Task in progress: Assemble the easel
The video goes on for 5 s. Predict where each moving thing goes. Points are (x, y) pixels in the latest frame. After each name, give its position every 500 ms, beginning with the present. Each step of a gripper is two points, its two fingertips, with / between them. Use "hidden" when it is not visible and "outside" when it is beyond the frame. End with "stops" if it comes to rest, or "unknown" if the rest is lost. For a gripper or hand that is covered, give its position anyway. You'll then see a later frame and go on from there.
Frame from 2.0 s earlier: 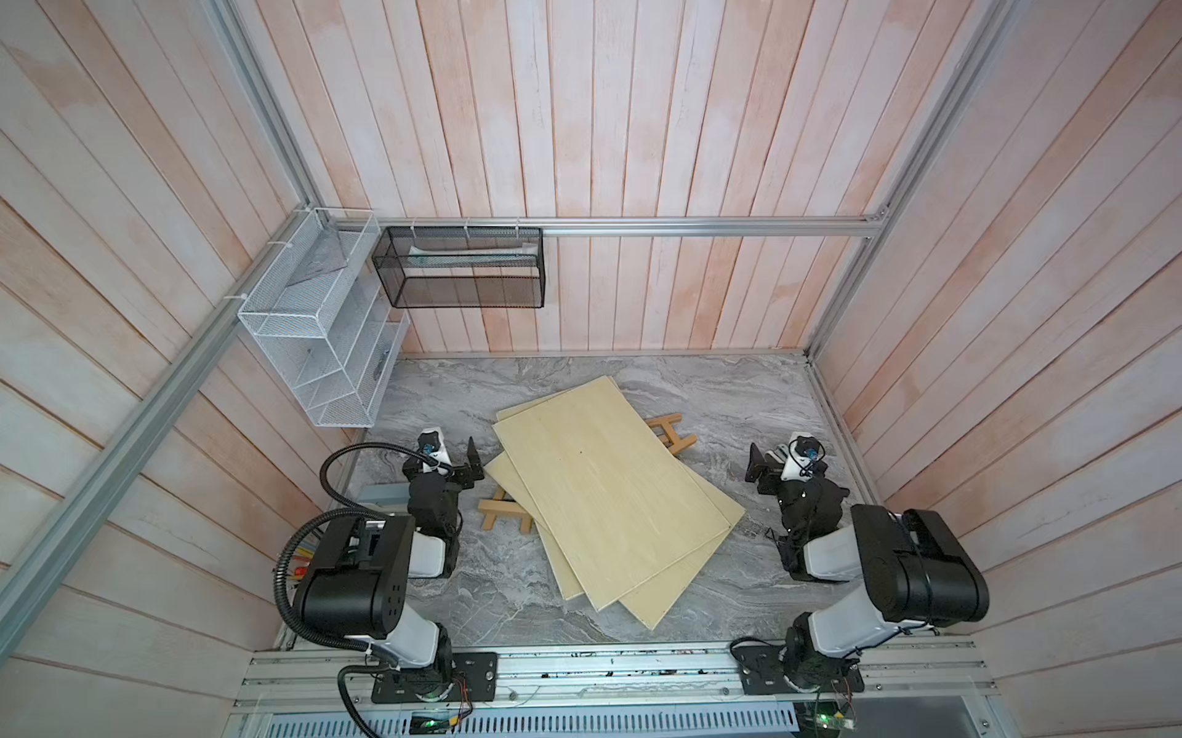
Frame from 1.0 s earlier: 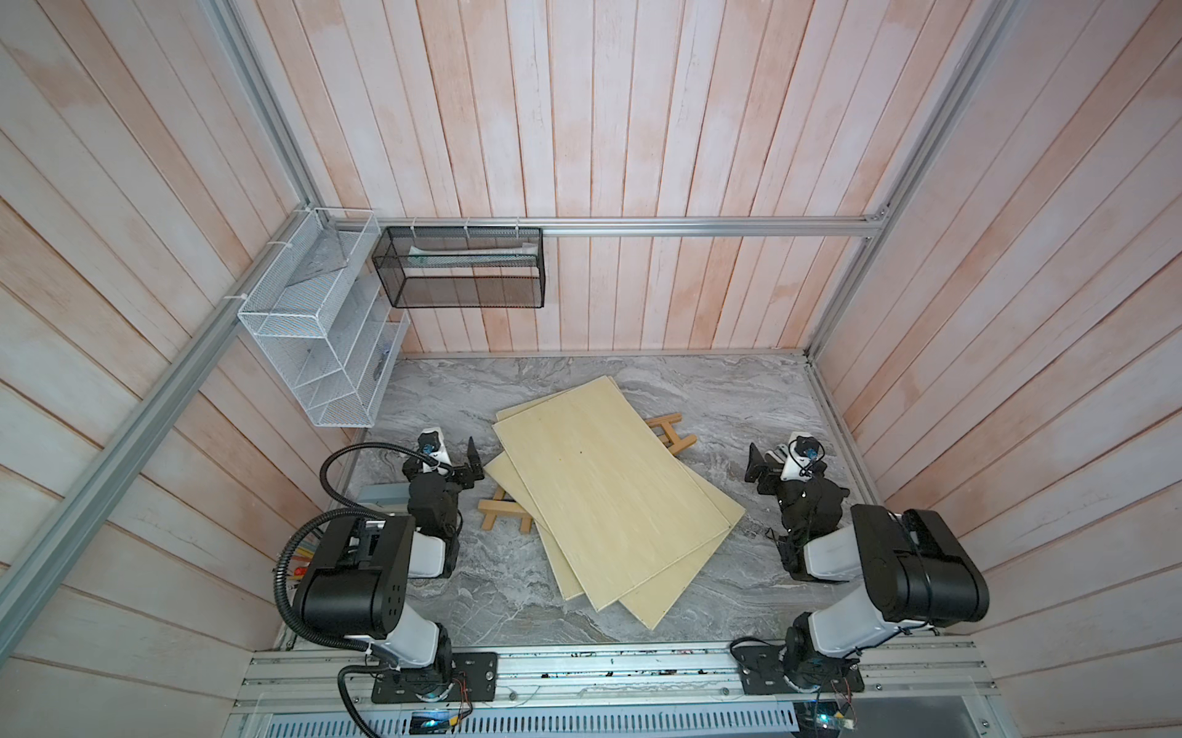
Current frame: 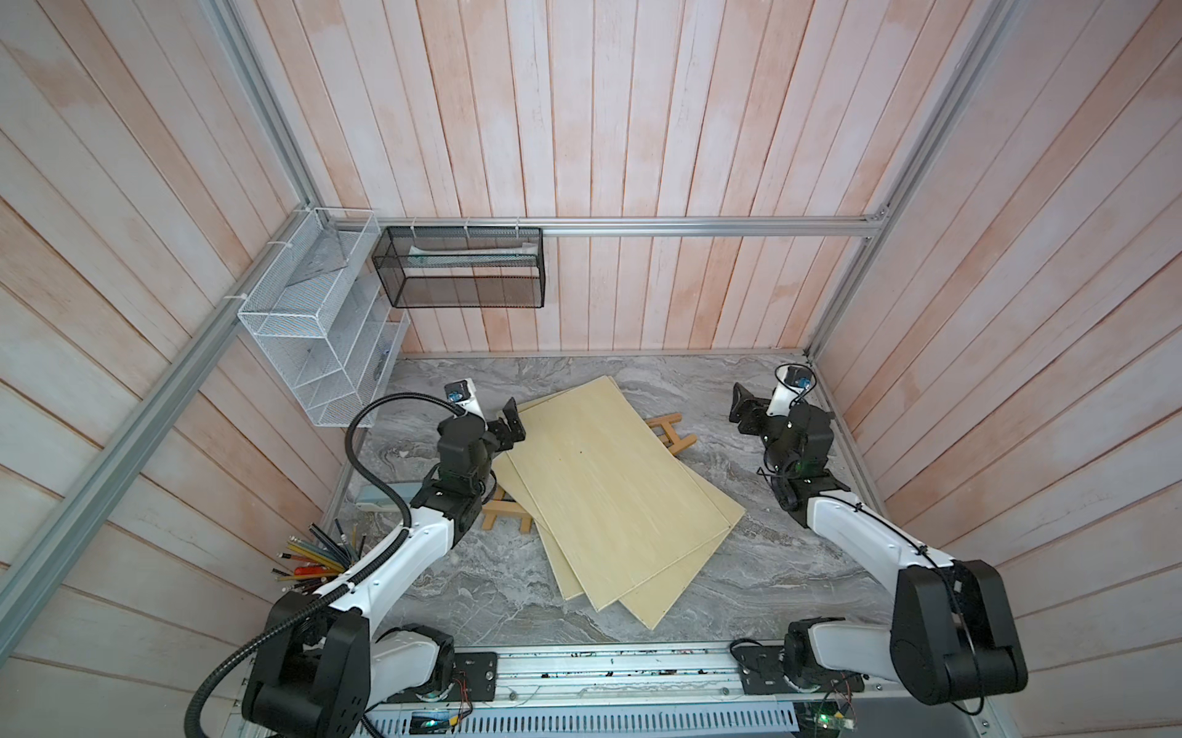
light plywood board: (606, 482) (606, 482) (602, 480) (581, 474) (551, 461) (537, 454) stops
light plywood board: (617, 502) (617, 502) (612, 500) (590, 492) (561, 478) (549, 469) stops
light plywood board: (591, 482) (591, 482) (589, 481) (578, 477) (560, 468) (549, 459) stops
small wooden easel: (633, 454) (633, 454) (633, 453) (632, 452) (631, 449) (630, 448) (630, 448) (632, 448) (650, 447) (715, 423) (712, 411)
robot's left gripper: (466, 410)/(512, 401) (494, 456)/(533, 439) (502, 477)/(541, 461) (490, 477)/(530, 457) (477, 480)/(517, 455) (478, 483)/(518, 460) (483, 480)/(523, 457) (483, 481)/(522, 458) (483, 481)/(522, 458) (484, 477)/(523, 454) (499, 461)/(539, 444)
robot's right gripper: (736, 386)/(773, 391) (701, 442)/(731, 452) (723, 494)/(755, 512) (687, 526)/(713, 539) (625, 519)/(647, 519) (669, 460)/(693, 464) (672, 415)/(695, 418) (658, 433)/(674, 432) (673, 435)/(682, 434) (769, 429)/(779, 430) (758, 417)/(767, 419)

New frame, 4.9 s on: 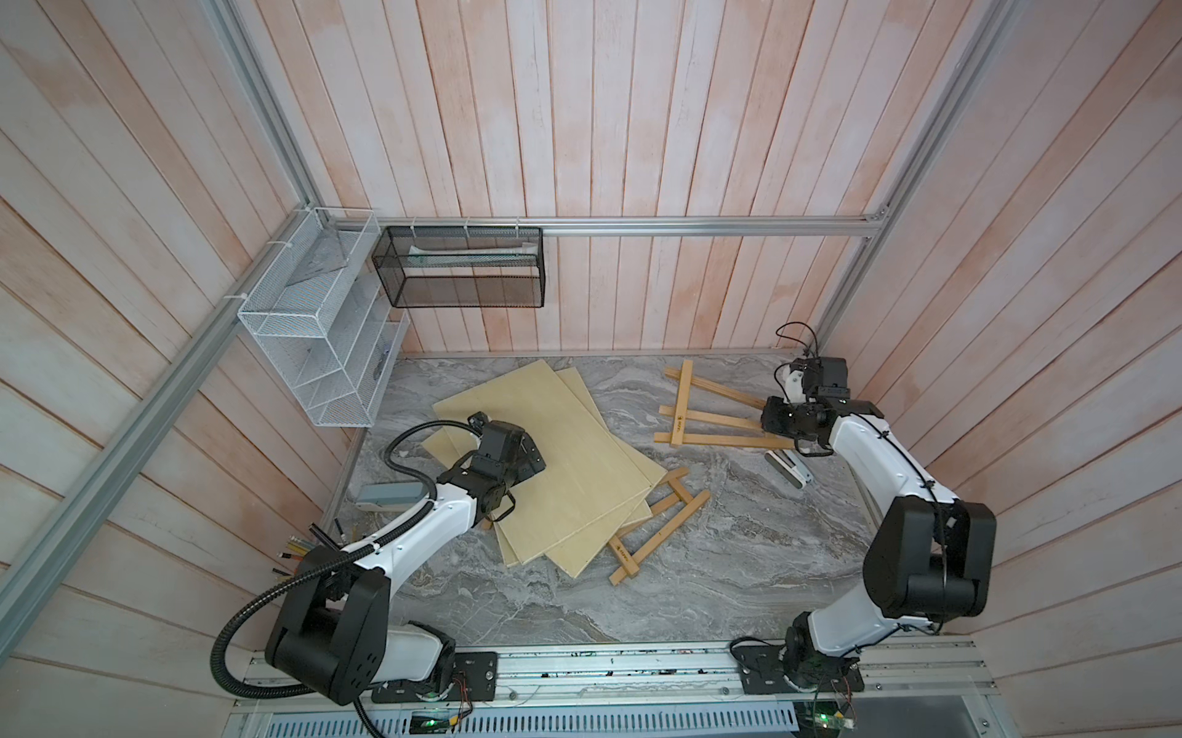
small wooden easel: (717, 410) (696, 415) (667, 428) (670, 420) (676, 378) (718, 376) (745, 379) stops
robot's left gripper: (494, 470)/(534, 451) (550, 427)/(585, 425) (588, 432)/(615, 436) (590, 435)/(618, 433) (557, 415)/(589, 405) (506, 443)/(544, 424) (491, 448)/(530, 427) (474, 460)/(512, 434) (453, 467)/(489, 437) (453, 464)/(488, 435) (468, 461)/(502, 434)
robot's right gripper: (763, 419)/(772, 421) (732, 419)/(739, 421) (701, 422)/(706, 422) (699, 410)/(704, 410) (720, 365)/(726, 365) (774, 359)/(784, 357) (781, 348)/(789, 342) (754, 351)/(782, 329) (726, 321)/(772, 306) (620, 427)/(654, 411) (614, 419)/(647, 407)

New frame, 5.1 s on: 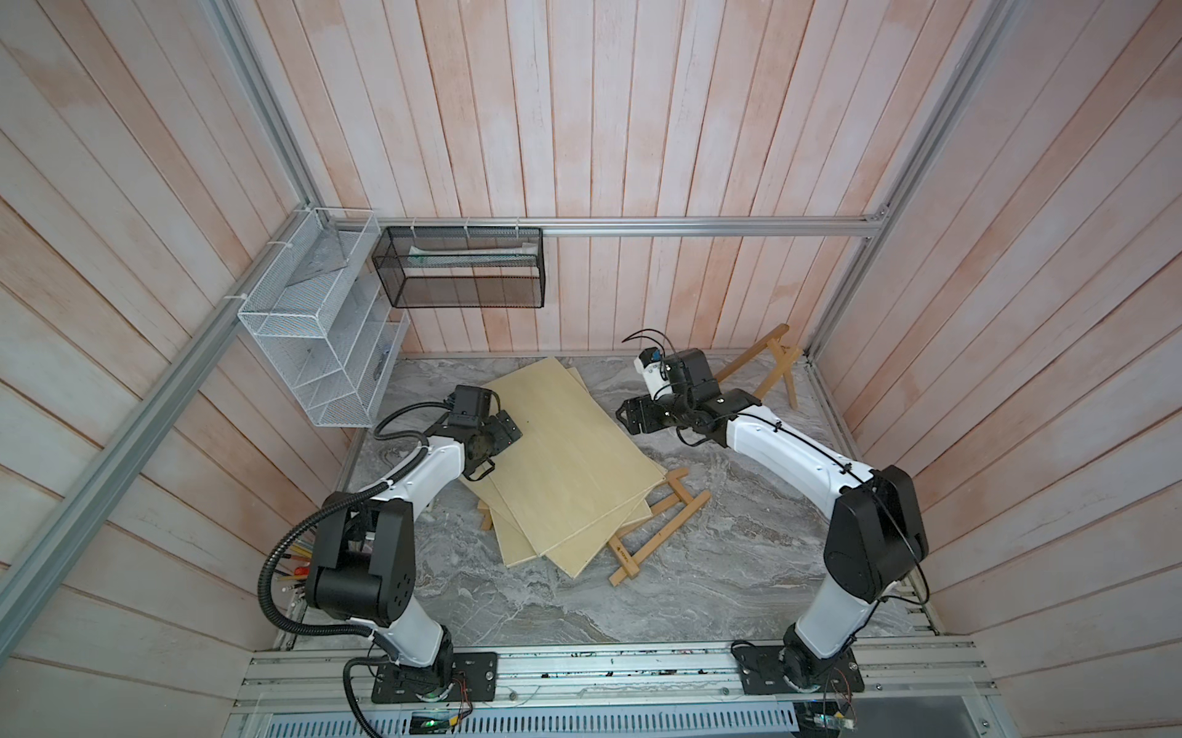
light plywood board: (552, 448) (580, 434) (582, 433) (586, 432) (591, 425) (592, 418) (585, 412) (586, 408) (635, 389) (696, 375) (748, 373)
robot's left gripper: (479, 456)/(514, 431) (511, 444)/(546, 421) (512, 440)/(546, 418) (517, 427)/(548, 411) (524, 425)/(554, 411) (525, 425)/(554, 411) (529, 417)/(557, 400) (532, 420)/(561, 402) (510, 431)/(539, 410) stops
robot's right gripper: (618, 415)/(649, 406) (654, 423)/(677, 430) (642, 423)/(656, 428) (637, 429)/(644, 434) (641, 408)/(652, 412) (642, 406)/(649, 407) (622, 395)/(629, 397) (624, 391)/(627, 392) (669, 361)/(671, 360) (760, 354)/(765, 354) (791, 357)/(796, 357)

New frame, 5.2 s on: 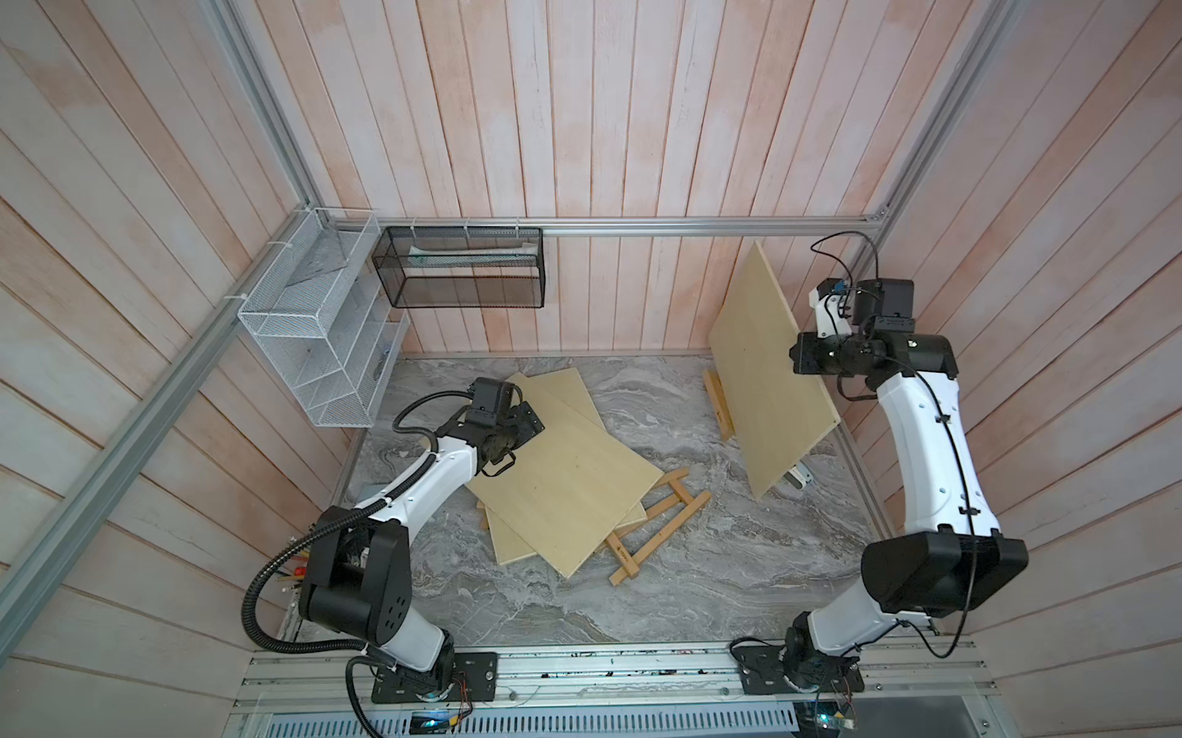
light plywood board: (768, 373) (768, 364) (790, 368) stops
small wooden easel: (637, 520) (637, 520) (637, 520) (637, 520) (637, 520) (641, 515) (653, 504) (698, 480) (707, 422) (688, 382) (683, 382)
robot's left gripper: (508, 441)/(537, 420) (507, 443)/(537, 422) (506, 446)/(536, 425) (485, 466)/(516, 440) (464, 490)/(494, 461) (466, 483)/(495, 454) stops
robot's right gripper: (791, 351)/(795, 352) (791, 339)/(795, 339) (795, 298)/(823, 299) (722, 325)/(757, 319) (667, 468)/(690, 468) (673, 497)/(689, 496) (691, 494)/(700, 493) (753, 460)/(763, 458) (768, 411)/(779, 411) (740, 355)/(750, 352) (730, 354)/(739, 350)

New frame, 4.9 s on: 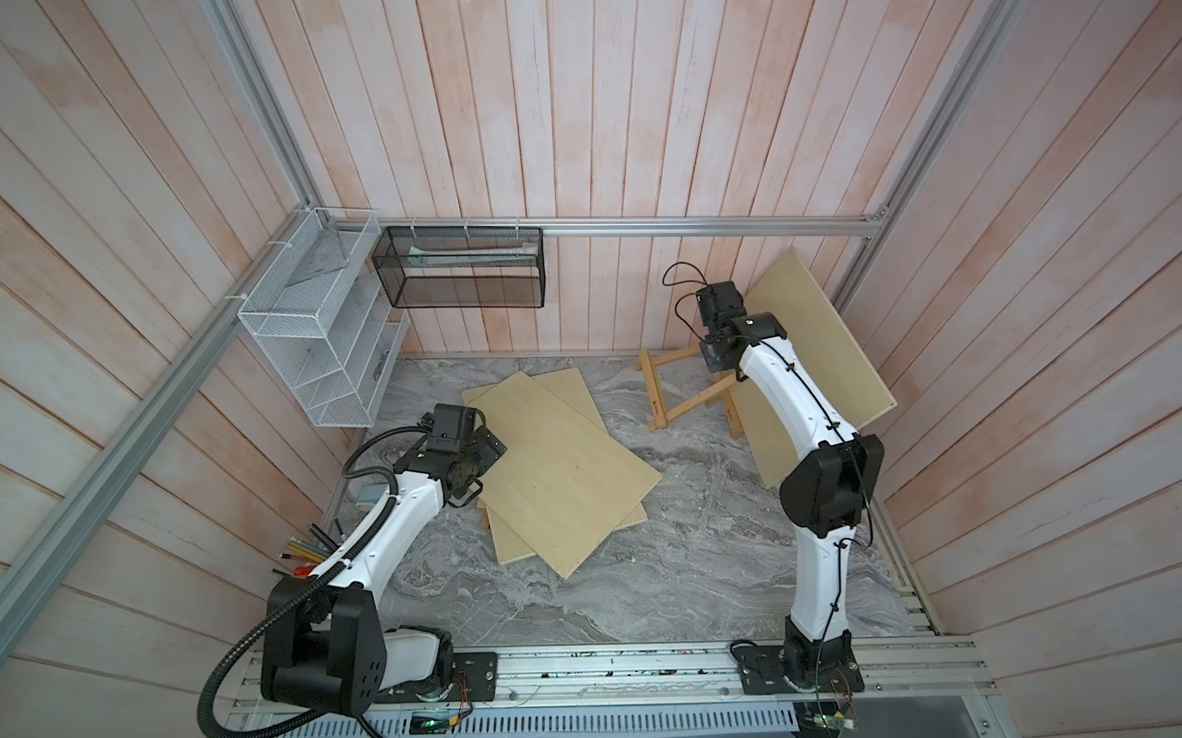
light plywood board: (547, 469) (547, 469) (547, 469) (547, 469) (547, 469) (547, 469) (547, 467) (546, 460) (543, 452) (535, 446) (535, 442)
robot's left gripper: (467, 473)/(496, 445) (466, 475)/(495, 446) (464, 478)/(494, 449) (464, 475)/(495, 445) (452, 481)/(482, 449) (455, 479)/(482, 452) (467, 473)/(487, 454) (473, 452)/(479, 445) (468, 435)/(474, 428) (489, 401)/(493, 397) (496, 392)/(498, 390)
robot's right gripper: (730, 352)/(739, 349) (710, 351)/(718, 346) (685, 357)/(704, 346) (667, 349)/(699, 334) (636, 342)/(672, 327) (603, 453)/(627, 446) (614, 463)/(637, 459) (616, 469)/(638, 464) (595, 462)/(616, 448) (529, 451)/(550, 419) (539, 460)/(558, 432)

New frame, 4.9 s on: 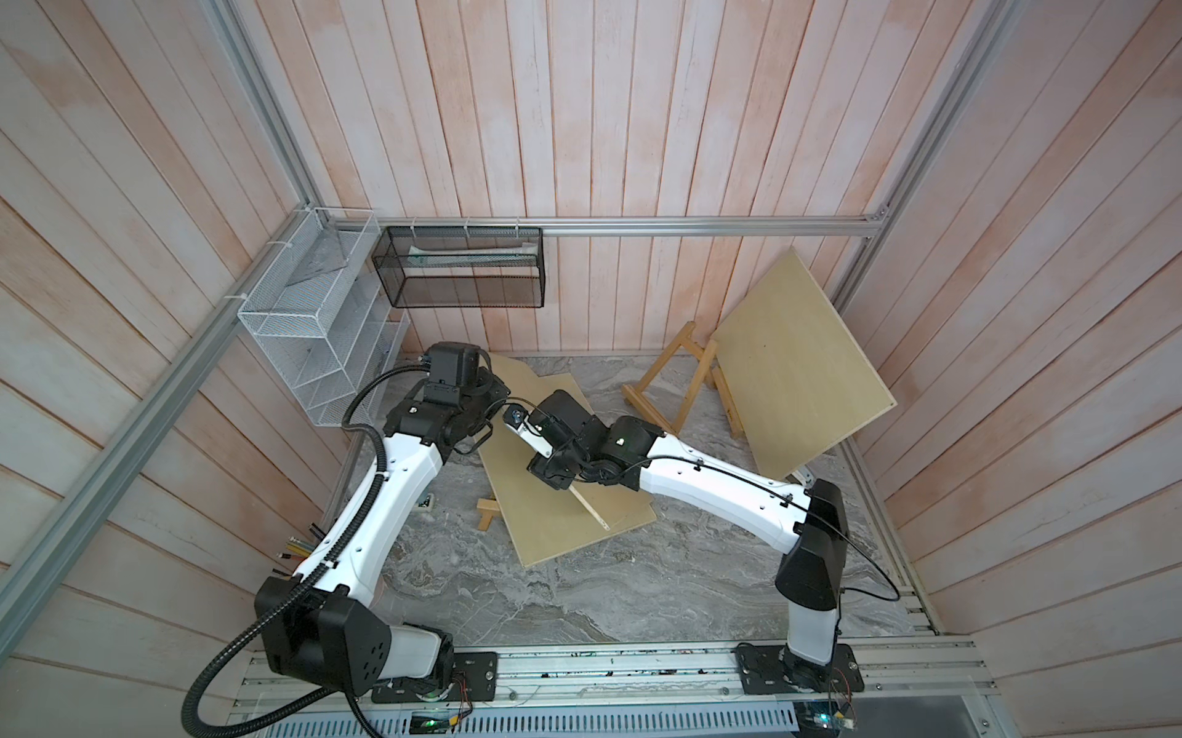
light plywood board: (534, 443) (539, 438) (550, 430) (572, 418) (617, 405) stops
robot's left gripper: (496, 393)/(498, 390) (500, 393)/(502, 391) (504, 392)/(515, 379) (502, 387)/(519, 366) (493, 387)/(511, 366) (500, 397)/(519, 375) (571, 409)/(590, 393) (588, 402)/(607, 386) stops
robot's right gripper: (537, 463)/(556, 433) (546, 454)/(563, 430) (554, 449)/(571, 425) (565, 437)/(583, 415) (617, 397)/(639, 383) (620, 385)/(642, 372) (619, 383)/(641, 371) (616, 392)/(637, 383) (607, 380)/(631, 370) (616, 363)/(633, 356) (613, 374)/(622, 370)

